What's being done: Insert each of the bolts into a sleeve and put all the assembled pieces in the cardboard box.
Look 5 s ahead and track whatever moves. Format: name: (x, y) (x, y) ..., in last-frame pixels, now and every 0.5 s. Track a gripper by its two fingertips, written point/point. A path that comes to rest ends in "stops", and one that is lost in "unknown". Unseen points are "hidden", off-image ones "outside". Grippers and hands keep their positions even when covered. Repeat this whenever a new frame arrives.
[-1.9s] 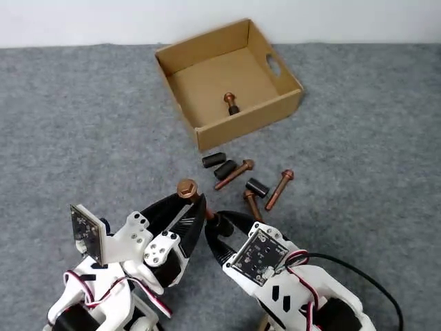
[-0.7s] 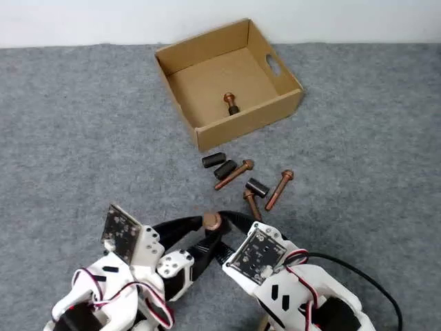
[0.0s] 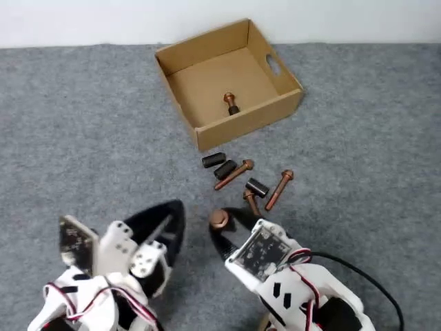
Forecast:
copper bolt: (220, 222) (263, 194) (257, 137) (249, 86) hidden hidden hidden hidden hidden hidden (247, 103)
black sleeve: (225, 223) (262, 201) (256, 141) hidden hidden hidden hidden hidden hidden hidden hidden
left gripper: (177, 202)/(183, 205) (134, 186)/(139, 187) (130, 195)/(135, 196) (130, 203)/(135, 203) (127, 206)/(132, 206) (126, 205)/(132, 205) (121, 205)/(126, 205) stops
right gripper: (212, 225)/(227, 210) (252, 199)/(271, 194) (247, 140)/(265, 137) (241, 91)/(256, 89) (242, 96)/(254, 93) (243, 107)/(257, 104) (243, 110)/(260, 106) (243, 111)/(260, 107) (245, 134)/(261, 127) (250, 172)/(262, 162) (253, 193)/(263, 181)

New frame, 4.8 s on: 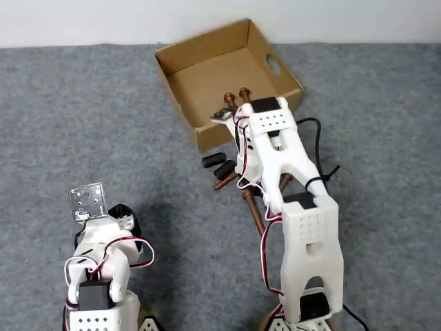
copper bolt: (256, 212) (250, 216) (244, 220) (241, 221) stops
black sleeve: (257, 187) (260, 189) (263, 190) hidden (318, 219) (322, 217) stops
left gripper: (118, 205)/(123, 205) (118, 205)/(123, 205) (118, 205)/(123, 205) (117, 204)/(123, 204) (126, 205)/(132, 205) (134, 198)/(140, 198) (164, 191)/(170, 192) (206, 190)/(215, 194) (221, 203)/(235, 203) (221, 212)/(242, 211) (225, 218)/(243, 217)
right gripper: (252, 192)/(262, 180) (255, 194)/(265, 183) (259, 195)/(268, 185) (283, 190)/(294, 181) (305, 205)/(320, 201) (314, 218)/(331, 219) stops

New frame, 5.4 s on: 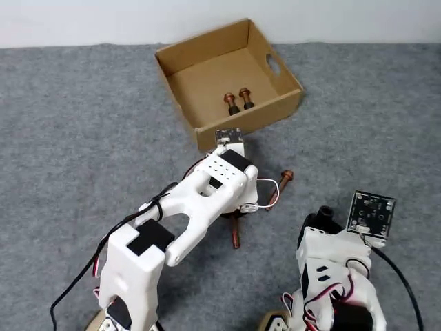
copper bolt: (234, 225) (240, 218) (226, 210) (217, 202) (210, 195) (211, 196) (218, 206) (225, 217) (227, 219) (237, 214) (260, 208)
black sleeve: (325, 215) (325, 215) (304, 215) (277, 220) (244, 228) (233, 222) (231, 222) (229, 222) (229, 224) (238, 219) (260, 213)
left gripper: (229, 217)/(238, 217) (235, 207)/(244, 207) (220, 202)/(233, 205) (207, 193)/(222, 197) (194, 181)/(212, 185) (194, 182)/(213, 186) (206, 195)/(223, 202) (218, 208)/(234, 218) (218, 217)/(243, 232) (203, 221)/(231, 239) (130, 191)/(136, 193)
right gripper: (316, 217)/(333, 220) (316, 217)/(333, 220) (295, 217)/(313, 218) (267, 223)/(285, 220) (234, 232)/(252, 225) (223, 228)/(240, 216) (222, 227)/(237, 214) (220, 225)/(235, 212) (220, 225)/(235, 211) (228, 219)/(245, 205) (250, 212)/(269, 204)

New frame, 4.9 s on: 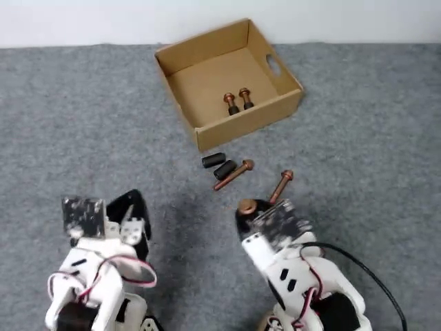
copper bolt with black sleeve: (233, 108) (233, 108) (233, 108) (233, 108) (233, 108) (233, 108) hidden hidden (208, 115) stops
copper bolt: (248, 210) (309, 201) (340, 204) (320, 171) (292, 107) (269, 74) hidden hidden hidden hidden hidden
black sleeve: (248, 214) (307, 207) (338, 210) (318, 176) (290, 112) (268, 79) hidden hidden hidden hidden hidden
left gripper: (133, 191)/(139, 192) (119, 193)/(124, 194) (132, 207)/(137, 208) (128, 207)/(134, 208) (121, 208)/(127, 208) (117, 208)/(122, 208) (115, 208)/(120, 208) stops
right gripper: (238, 214)/(256, 203) (297, 203)/(318, 205) (328, 203)/(348, 210) (308, 173)/(328, 176) (281, 112)/(299, 111) (256, 83)/(272, 81) (241, 96)/(257, 91) (231, 102)/(249, 94) (230, 114)/(250, 107) (227, 143)/(244, 136) (219, 157)/(233, 148)

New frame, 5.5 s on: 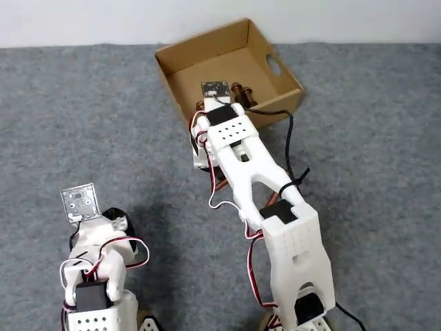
copper bolt: (234, 174) (234, 174) (234, 174) (237, 180) (240, 184) stops
black sleeve: (225, 170) (225, 170) (225, 170) (225, 172) (225, 177) (226, 161) hidden (330, 218) (335, 221) stops
left gripper: (110, 209)/(116, 209) (110, 209)/(116, 209) (110, 209)/(116, 209) (110, 209)/(116, 209) (110, 209)/(116, 209) (112, 208)/(118, 208) (118, 207)/(123, 207) (122, 199)/(127, 199) (151, 179)/(156, 180) (202, 174)/(209, 179) (228, 170)/(238, 179)
right gripper: (212, 172)/(223, 160) (212, 172)/(223, 160) (220, 174)/(235, 165) (220, 178)/(230, 163) (223, 180)/(228, 170) (250, 168)/(258, 161) (316, 171)/(329, 173) (321, 214)/(336, 221) (326, 217)/(341, 226) stops

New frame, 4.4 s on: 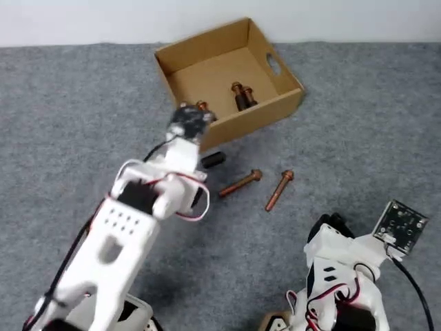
copper bolt: (241, 183) (241, 183) (241, 183) (241, 183) hidden hidden (218, 166) (196, 189) (162, 206) (172, 208) (182, 208)
black sleeve: (335, 221) (335, 221) (335, 221) (335, 221) (335, 221) (335, 221) (322, 221) (288, 220) (247, 234) (218, 239) (215, 236)
left gripper: (196, 175)/(203, 179) (222, 171)/(232, 179) (238, 170)/(249, 182) (245, 173)/(254, 183) (250, 161)/(256, 168) (245, 142)/(252, 150) (220, 153)/(231, 160) (189, 179)/(205, 185) (149, 191)/(165, 195) (155, 194)/(172, 194) (165, 192)/(182, 193)
right gripper: (326, 217)/(341, 226) (326, 217)/(341, 226) (326, 217)/(341, 226) (326, 217)/(341, 226) (326, 217)/(341, 226) (326, 217)/(341, 226) (312, 218)/(328, 224) (278, 221)/(296, 220) (236, 239)/(254, 230) (208, 243)/(223, 228) (203, 240)/(217, 225)

